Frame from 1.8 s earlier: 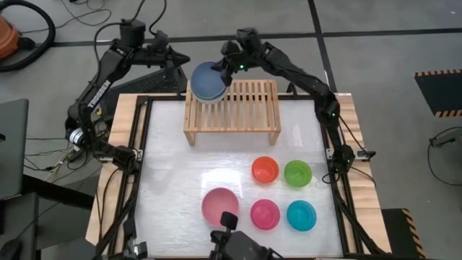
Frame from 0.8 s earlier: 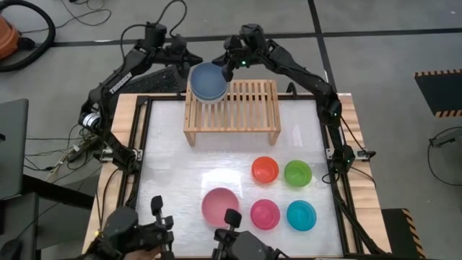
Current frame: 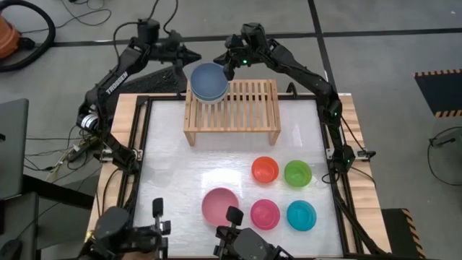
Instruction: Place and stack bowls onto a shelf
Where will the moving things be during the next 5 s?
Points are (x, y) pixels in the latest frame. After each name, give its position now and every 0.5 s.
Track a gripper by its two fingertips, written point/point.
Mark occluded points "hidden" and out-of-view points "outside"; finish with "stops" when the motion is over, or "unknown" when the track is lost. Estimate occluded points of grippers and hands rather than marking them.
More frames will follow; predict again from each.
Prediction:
robot's left gripper: (201, 56)/(201, 57) (199, 67)/(199, 67) (197, 57)/(197, 58) (189, 51)/(190, 51) (191, 61)/(191, 62) (179, 124)/(179, 126) (177, 164)/(178, 169) (167, 178)/(168, 184) (160, 170)/(159, 176) (161, 164)/(159, 171) (163, 160)/(162, 167)
robot's right gripper: (214, 61)/(214, 61) (214, 60)/(214, 60) (218, 61)/(218, 60) (219, 72)/(220, 71) (226, 73)/(226, 72) (256, 119)/(256, 117) (248, 136)/(247, 130) (220, 170)/(220, 163) (215, 198)/(216, 189) (215, 203)/(217, 191) (212, 194)/(213, 182)

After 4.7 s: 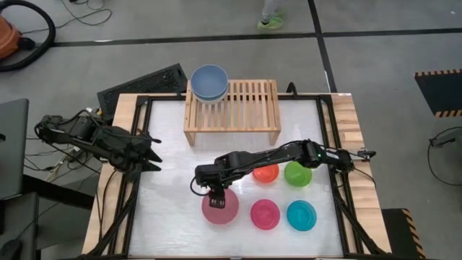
large light pink bowl: (220, 205) (221, 205) (221, 204) (221, 147) (221, 76) (219, 62) (216, 69) (212, 75) (210, 77) stops
robot's left gripper: (161, 162)/(160, 169) (162, 160)/(161, 167) (162, 158)/(162, 165) (164, 151)/(164, 159) (166, 141)/(168, 148) (164, 122)/(169, 126) (170, 106)/(175, 111) (180, 104)/(184, 108) (181, 85)/(185, 90) (178, 81)/(183, 86) (184, 76)/(189, 81)
robot's right gripper: (213, 197)/(215, 185) (215, 196)/(215, 185) (223, 191)/(223, 190) (215, 132)/(215, 132) (225, 58)/(225, 58) (223, 59)/(223, 59) (221, 65)/(221, 65) (218, 65)/(223, 62) (220, 52)/(222, 49) (220, 66)/(221, 64) (218, 60)/(218, 60)

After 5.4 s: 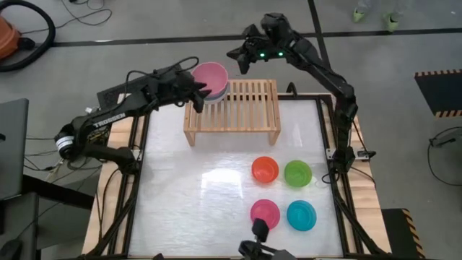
small orange bowl: (265, 170) (265, 170) (265, 170) (265, 170) (265, 170) (265, 170) (265, 170) (265, 170) (260, 155) (267, 108) (267, 112)
robot's left gripper: (207, 84)/(211, 89) (196, 79)/(199, 84) (205, 114)/(205, 121) (221, 145)/(221, 152) (200, 162)/(197, 171) (163, 147)/(159, 156) (161, 141)/(159, 150) (161, 137)/(160, 146) (161, 134)/(161, 143) (161, 129)/(161, 138) (161, 127)/(161, 135)
robot's right gripper: (227, 55)/(227, 54) (258, 80)/(259, 79) (267, 129)/(269, 126) (285, 142)/(287, 140) (271, 168)/(273, 165) (262, 184)/(267, 174) (262, 188)/(265, 179) (262, 181)/(262, 181) (260, 169)/(260, 169) (270, 124)/(270, 123) (267, 125)/(267, 125)

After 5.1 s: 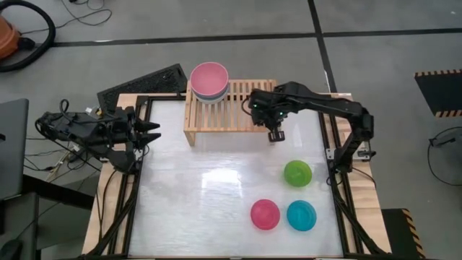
small green bowl: (297, 173) (297, 173) (297, 173) (297, 173) (297, 173) (297, 173) (291, 165) (283, 155) (272, 97) (269, 108) (268, 106)
robot's right gripper: (268, 125)/(268, 124) (270, 126)/(270, 123) (267, 125)/(267, 116) (270, 144)/(276, 134) (281, 176)/(287, 167) (284, 186)/(290, 178) (291, 182)/(292, 181) (280, 167)/(280, 167) (274, 114)/(274, 114) (275, 122)/(275, 121) (274, 118)/(274, 118)

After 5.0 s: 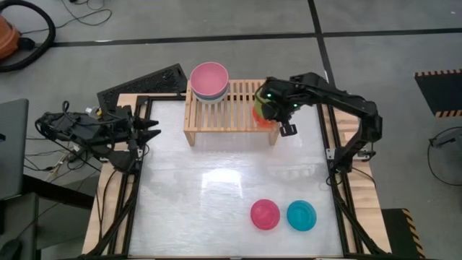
small teal bowl: (301, 215) (301, 215) (301, 215) (301, 215) (301, 215) (302, 214) (304, 207) (300, 203) (280, 137) (271, 89) (268, 104)
robot's right gripper: (274, 118)/(274, 118) (273, 121)/(273, 119) (272, 118)/(272, 113) (274, 171)/(276, 165) (287, 217)/(292, 206) (288, 233)/(294, 222) (296, 226)/(300, 220) (297, 216)/(297, 215) (278, 154)/(278, 153) (271, 107)/(271, 107) (272, 119)/(272, 118)

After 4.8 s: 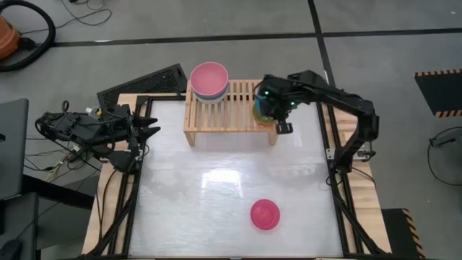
small magenta bowl: (265, 214) (265, 214) (265, 214) (265, 214) (265, 214) (265, 214) (265, 214) (265, 214) (266, 213) (264, 195) (258, 133)
robot's right gripper: (273, 116)/(273, 116) (275, 118)/(275, 118) (275, 119)/(275, 119) (274, 120)/(274, 118) (270, 117)/(269, 114) (270, 147)/(270, 144) (278, 200)/(281, 193) (271, 211)/(278, 202) (272, 208)/(277, 202) (270, 204)/(271, 204) (266, 115)/(266, 115)

